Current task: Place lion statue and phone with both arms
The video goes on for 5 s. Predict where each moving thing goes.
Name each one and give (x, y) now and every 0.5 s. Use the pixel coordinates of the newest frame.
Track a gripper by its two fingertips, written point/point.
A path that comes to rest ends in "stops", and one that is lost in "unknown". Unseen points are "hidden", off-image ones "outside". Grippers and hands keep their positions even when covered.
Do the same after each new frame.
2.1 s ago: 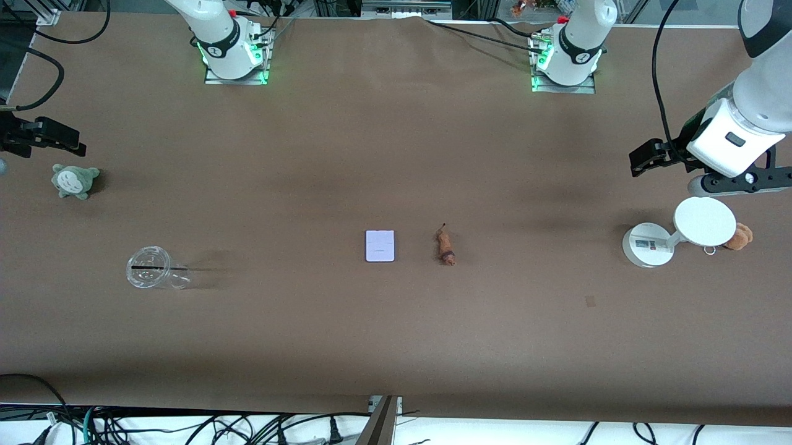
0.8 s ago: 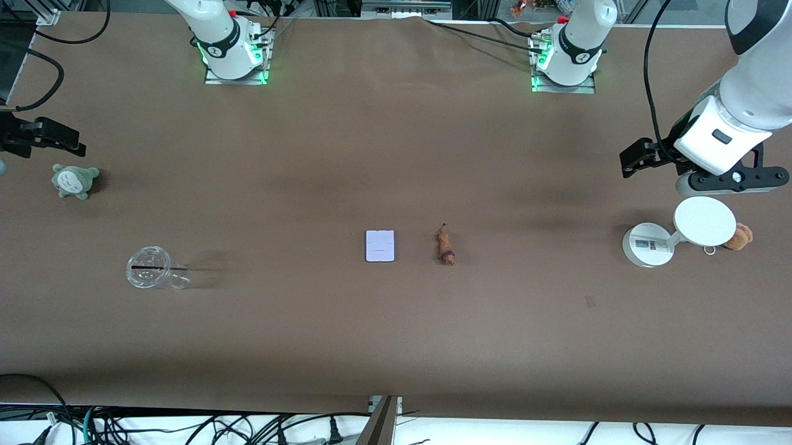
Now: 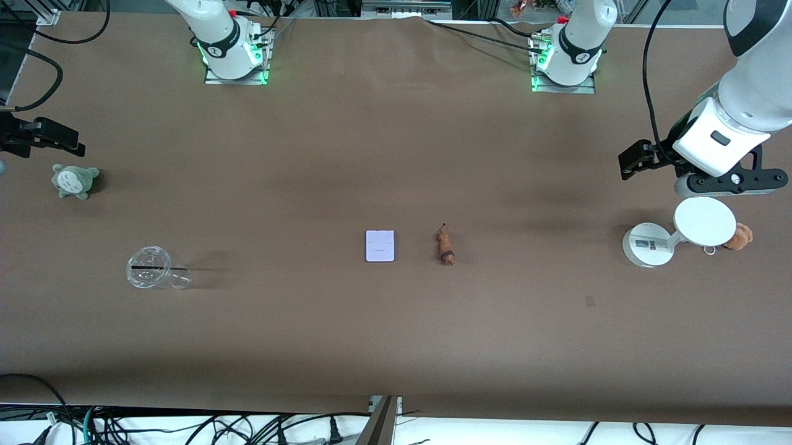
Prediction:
robot's left gripper: (624, 175)/(674, 172) (624, 175)/(674, 172) (621, 174)/(671, 172) (616, 180)/(665, 177) (603, 196)/(648, 193) (565, 197)/(606, 196) (478, 230)/(514, 220) (435, 239)/(466, 226) (426, 236)/(456, 222) (427, 241)/(456, 226) (431, 260)/(458, 247)

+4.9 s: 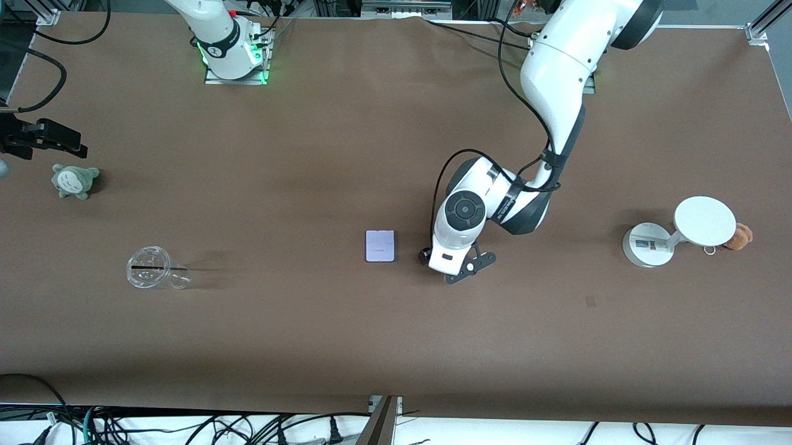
brown lion statue: hidden hidden hidden hidden (552, 245) (591, 248) stops
robot's left gripper: (430, 258)/(458, 243) (438, 259)/(450, 254) (452, 258)/(464, 255) (508, 264)/(521, 261) (542, 259)/(555, 259) (582, 261)/(596, 262) (587, 263)/(601, 264) (578, 261)/(603, 262) (567, 257)/(603, 261) (584, 245)/(627, 250) (613, 217)/(662, 220)
robot's right gripper: (33, 154)/(83, 153) (34, 156)/(84, 155) (37, 158)/(86, 157) (47, 164)/(96, 163) (67, 175)/(113, 173) (148, 199)/(194, 193) (263, 222)/(303, 224) (316, 229)/(352, 231) (354, 240)/(386, 241) (364, 241)/(396, 240) (363, 241)/(395, 241)

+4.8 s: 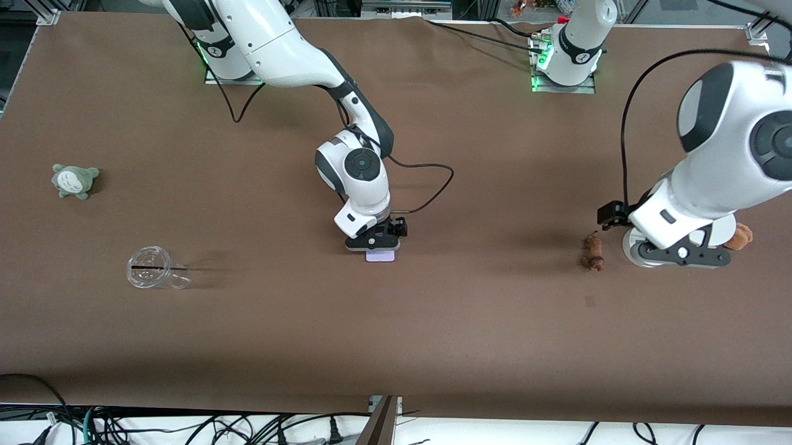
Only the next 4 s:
lavender folded phone: (380, 246) (380, 246) (361, 263) (293, 275) (226, 285) (224, 280) (222, 275) stops
robot's left gripper: (605, 226)/(653, 230) (638, 217)/(688, 218) (651, 217)/(701, 217) (674, 182)/(728, 179) (686, 180)/(735, 174) (682, 180)/(731, 175) (685, 182)/(734, 177) (691, 192)/(740, 186) (691, 196)/(740, 190)
robot's right gripper: (363, 241)/(395, 241) (366, 244)/(396, 244) (347, 261)/(375, 261) (282, 279)/(311, 280) (209, 281)/(239, 281) (207, 272)/(237, 272) (200, 272)/(232, 272) (172, 277)/(211, 277) (107, 247)/(151, 245)

